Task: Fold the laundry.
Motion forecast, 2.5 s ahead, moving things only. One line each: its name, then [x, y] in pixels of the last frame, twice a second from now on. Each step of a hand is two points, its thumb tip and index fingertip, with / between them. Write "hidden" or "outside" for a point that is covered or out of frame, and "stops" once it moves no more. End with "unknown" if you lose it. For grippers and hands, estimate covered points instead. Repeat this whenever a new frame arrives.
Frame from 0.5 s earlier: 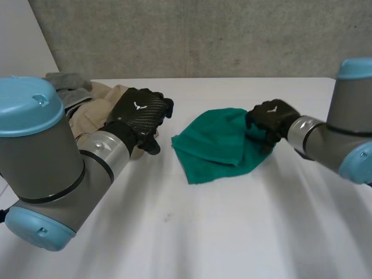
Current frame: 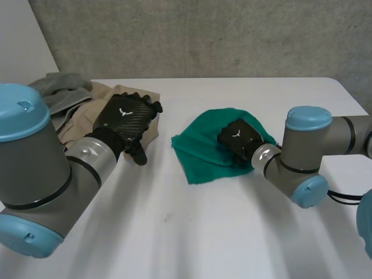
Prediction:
green towel: [221, 145] [221, 145] [222, 146] [222, 146] [233, 146] [259, 158]
left robot hand: [142, 162]/[160, 112] [134, 159]/[152, 106] [170, 159]/[184, 115] [196, 162]/[209, 124] [188, 159]/[200, 121] [181, 162]/[195, 121]
right robot hand: [239, 162]/[220, 142] [206, 156]/[190, 130] [244, 152]/[233, 123] [271, 150]/[265, 122] [293, 142]/[290, 133] [288, 143]/[273, 120]

